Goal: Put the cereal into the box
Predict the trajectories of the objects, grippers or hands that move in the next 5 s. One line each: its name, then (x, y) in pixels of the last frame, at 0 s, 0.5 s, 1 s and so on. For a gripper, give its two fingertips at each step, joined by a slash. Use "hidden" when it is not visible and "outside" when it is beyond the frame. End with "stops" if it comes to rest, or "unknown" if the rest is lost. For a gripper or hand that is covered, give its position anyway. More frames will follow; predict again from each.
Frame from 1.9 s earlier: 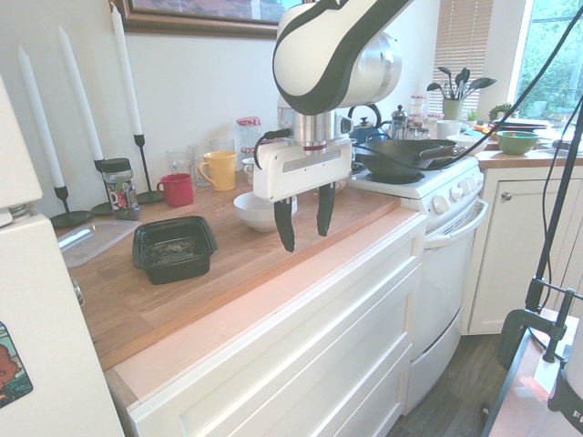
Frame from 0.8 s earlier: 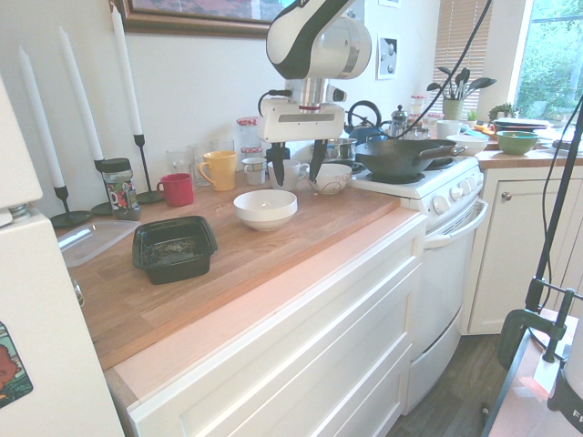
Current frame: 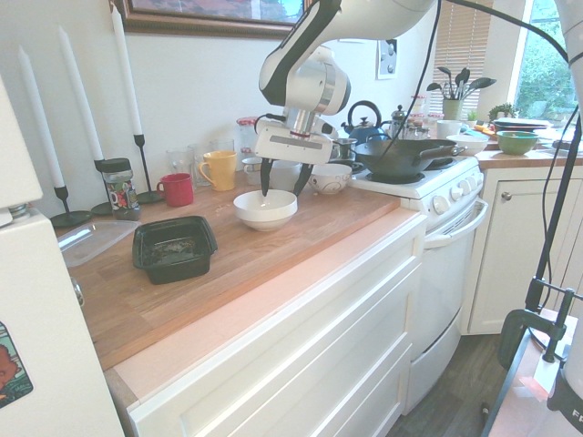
white bowl: (265, 209) (265, 209) (263, 209) (250, 209) (243, 208) (233, 200) (222, 193) (204, 168) (197, 163) (196, 169) (198, 178)
tan cereal pieces: hidden hidden hidden hidden hidden hidden hidden hidden (189, 177) (191, 184) (193, 195)
robot gripper: (264, 196)/(295, 196) (256, 209)/(288, 207) (252, 209)/(284, 208) (258, 207)/(277, 206) (259, 203)/(273, 203) (250, 193)/(263, 195) (241, 182)/(252, 187) (227, 154)/(237, 163) (218, 147)/(230, 154) (213, 151)/(226, 154) (209, 158)/(223, 157)

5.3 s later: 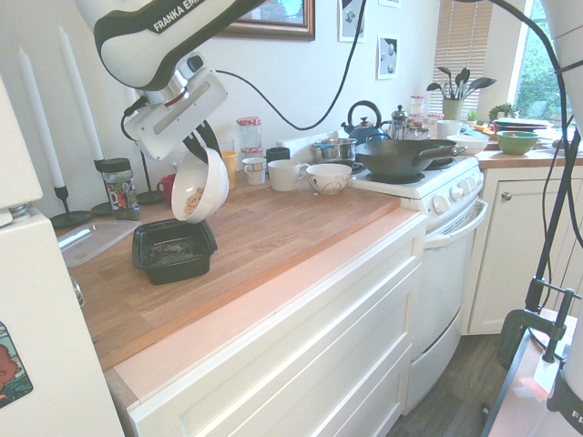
white bowl: (200, 185) (195, 187) (193, 183) (189, 177) (188, 174) (187, 171) (180, 163) (172, 151) (201, 155) (227, 178) (245, 193)
tan cereal pieces: (195, 202) (191, 207) (187, 216) (179, 234) (177, 241) (175, 247) stops
robot gripper: (207, 163)/(220, 159) (198, 164)/(212, 159) (191, 159)/(205, 153) (184, 151)/(199, 146) (182, 149)/(197, 142) (179, 147)/(194, 139) (172, 138)/(189, 132) (170, 125)/(189, 125) (213, 135)/(228, 141) (246, 164)/(258, 170) (265, 184)/(276, 190)

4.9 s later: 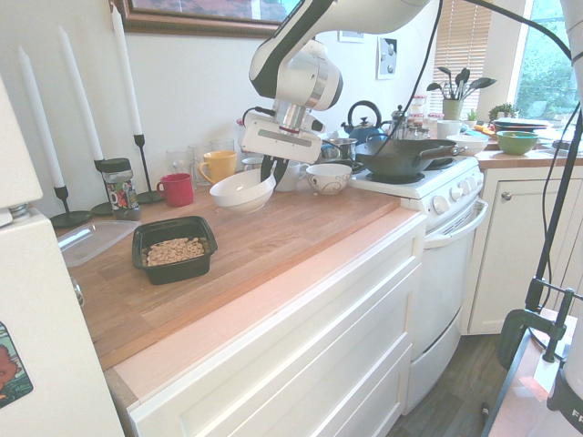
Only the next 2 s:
white bowl: (243, 191) (253, 200) (254, 206) stops
robot gripper: (262, 182)/(274, 188) (273, 192)/(285, 198) (272, 198)/(284, 204) (272, 203)/(288, 205) (275, 193)/(296, 195)

